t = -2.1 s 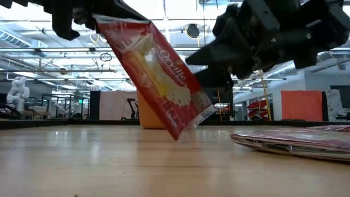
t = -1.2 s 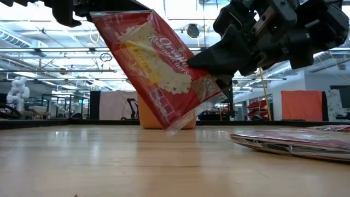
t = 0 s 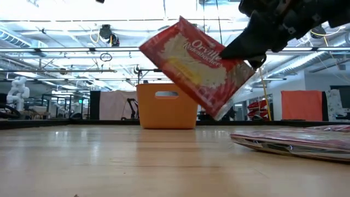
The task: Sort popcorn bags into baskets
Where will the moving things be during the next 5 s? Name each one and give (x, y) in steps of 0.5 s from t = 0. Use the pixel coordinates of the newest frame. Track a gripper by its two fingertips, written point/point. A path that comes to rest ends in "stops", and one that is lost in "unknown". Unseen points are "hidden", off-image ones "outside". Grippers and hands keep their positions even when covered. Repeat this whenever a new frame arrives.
red popcorn bag: (198, 67) (211, 56) (215, 54) (210, 63) (208, 63) (202, 53) (185, 0) hidden hidden hidden hidden
robot's left gripper: outside outside (191, 14)/(193, 4) (211, 47)/(215, 41) (210, 48)/(211, 48) (206, 36)/(207, 35) outside outside outside outside outside
robot's right gripper: (221, 56)/(221, 56) (232, 41)/(232, 41) (238, 44)/(238, 44) (228, 46)/(228, 46) (227, 46)/(227, 46) (228, 28)/(227, 32) (246, 8)/(241, 24) outside/(233, 8) outside outside outside

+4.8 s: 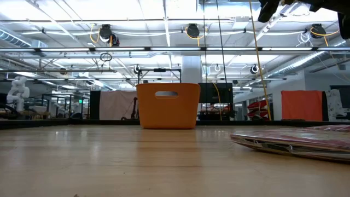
red popcorn bag: hidden hidden hidden (213, 0) (214, 0) (214, 0) (213, 6) (202, 14) (186, 32) (179, 47) (172, 63)
robot's left gripper: outside outside outside outside outside outside outside outside (181, 28)/(182, 28) (171, 32)/(171, 32) (170, 64)/(170, 64)
robot's right gripper: outside outside outside outside outside (232, 2)/(232, 2) (229, 10)/(229, 11) (233, 16)/(236, 23) (234, 35)/(232, 40) (234, 38)/(231, 42) (234, 39)/(231, 43)

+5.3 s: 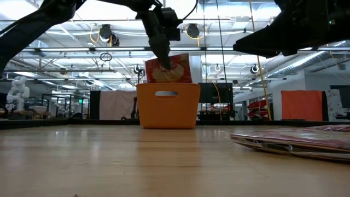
red popcorn bag: (168, 72) (171, 80) (171, 83) (170, 94) (168, 102) hidden hidden hidden hidden hidden hidden
robot's left gripper: (169, 69)/(169, 69) (173, 79)/(173, 79) (172, 82)/(172, 82) (171, 91)/(170, 91) (169, 99)/(169, 99) (171, 89)/(172, 91) (181, 77)/(181, 78) (184, 102)/(184, 102) (176, 114)/(176, 114) (175, 78)/(176, 78) (180, 40)/(180, 40)
robot's right gripper: (236, 45)/(234, 48) (236, 44)/(234, 48) (237, 44)/(234, 48) (237, 44)/(234, 48) (237, 45)/(234, 49) (237, 45)/(234, 49) (238, 46)/(235, 51) (240, 50)/(237, 54) (240, 48)/(237, 52) (239, 46)/(236, 51) (248, 47)/(245, 56)

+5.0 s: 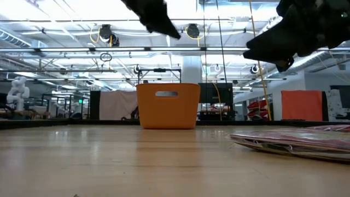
red popcorn bag: (304, 143) (304, 143) (302, 143) (299, 143) (271, 140) (261, 137) (262, 137) (271, 137) (273, 137) (275, 137) (289, 138)
robot's left gripper: (180, 40)/(180, 40) (185, 4)/(185, 3) (187, 32)/(188, 27) (198, 70)/(201, 61) (198, 76)/(203, 69) (187, 100)/(193, 97) (185, 128)/(195, 136) (195, 134)/(199, 140) (193, 113)/(196, 111) (197, 137)/(198, 140) (203, 145)/(203, 146)
robot's right gripper: (248, 47)/(245, 56) (255, 27)/(251, 36) (317, 50)/(298, 62) (349, 94)/(322, 98) (279, 131)/(270, 128) (248, 84)/(244, 89) (290, 63)/(274, 71) (291, 63)/(274, 70) (291, 63)/(275, 71) (295, 61)/(277, 69) (295, 61)/(277, 69)

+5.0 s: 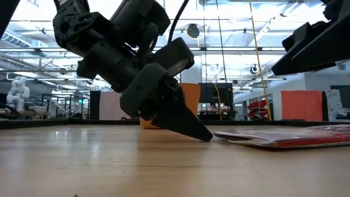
red popcorn bag: (289, 138) (285, 138) (286, 137) (289, 134) (282, 126) (277, 119) (273, 113) (270, 108) (272, 107) (267, 87) (261, 62)
robot's left gripper: (203, 145)/(203, 146) (202, 130)/(204, 131) (207, 137)/(214, 142) (216, 138)/(218, 137) (213, 130)/(213, 130) (204, 92)/(204, 92) (204, 83)/(204, 84) (208, 75)/(208, 75) (203, 76)/(203, 78) (173, 33)/(182, 41) (158, 37)/(165, 33)
robot's right gripper: (295, 61)/(277, 69) (295, 61)/(277, 69) (295, 61)/(278, 69) (295, 61)/(278, 69) (280, 58)/(267, 66) (254, 29)/(248, 40) (258, 27)/(240, 44) (276, 87)/(253, 104) (265, 96)/(259, 100) (247, 76)/(246, 78) (240, 30)/(239, 31)

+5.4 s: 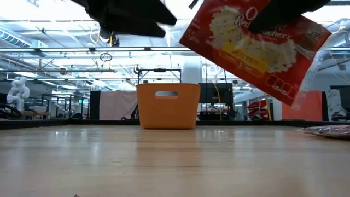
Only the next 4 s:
red popcorn bag: (256, 43) (255, 46) (254, 50) (249, 41) (251, 37) (248, 49) (243, 67) (240, 73) (239, 74)
robot's left gripper: (164, 33)/(174, 21) (173, 16)/outside (178, 23)/(191, 5) (207, 20)/outside (215, 14)/(216, 13) (214, 28)/(215, 27) (211, 41)/(212, 40) (208, 55)/(209, 54) (208, 54)/(209, 53)
robot's right gripper: (252, 28)/(251, 29) (255, 39)/(254, 40) (249, 38)/(248, 38) (244, 27)/(243, 28) (246, 27)/(245, 28) (241, 13)/(236, 24) (252, 11)/(243, 25) (250, 31)/(241, 40) (260, 46)/(249, 54)

